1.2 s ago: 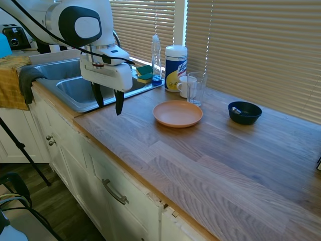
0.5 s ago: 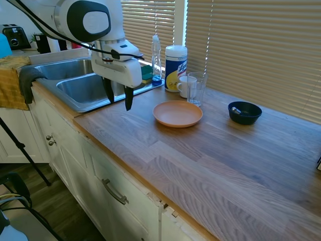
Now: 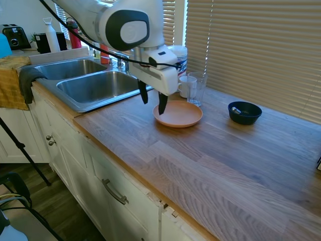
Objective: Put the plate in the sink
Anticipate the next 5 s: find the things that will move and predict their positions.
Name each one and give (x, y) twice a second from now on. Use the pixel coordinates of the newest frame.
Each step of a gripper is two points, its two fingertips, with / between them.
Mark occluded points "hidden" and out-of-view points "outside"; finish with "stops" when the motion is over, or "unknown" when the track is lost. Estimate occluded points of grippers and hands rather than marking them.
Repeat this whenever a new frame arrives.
orange plate: (178, 114) (178, 114) (178, 114) (176, 113) (174, 112) (171, 110) (165, 103) (147, 87) (118, 74) (103, 82) (99, 96)
robot gripper: (145, 103)/(160, 114) (177, 105)/(192, 118) (181, 111)/(195, 124) (182, 115)/(193, 126) (182, 117)/(188, 125) (182, 118)/(185, 122) (179, 110)/(180, 113) (162, 89)/(163, 91) (133, 73)/(133, 75) (117, 78)/(118, 80) (111, 91)/(112, 93)

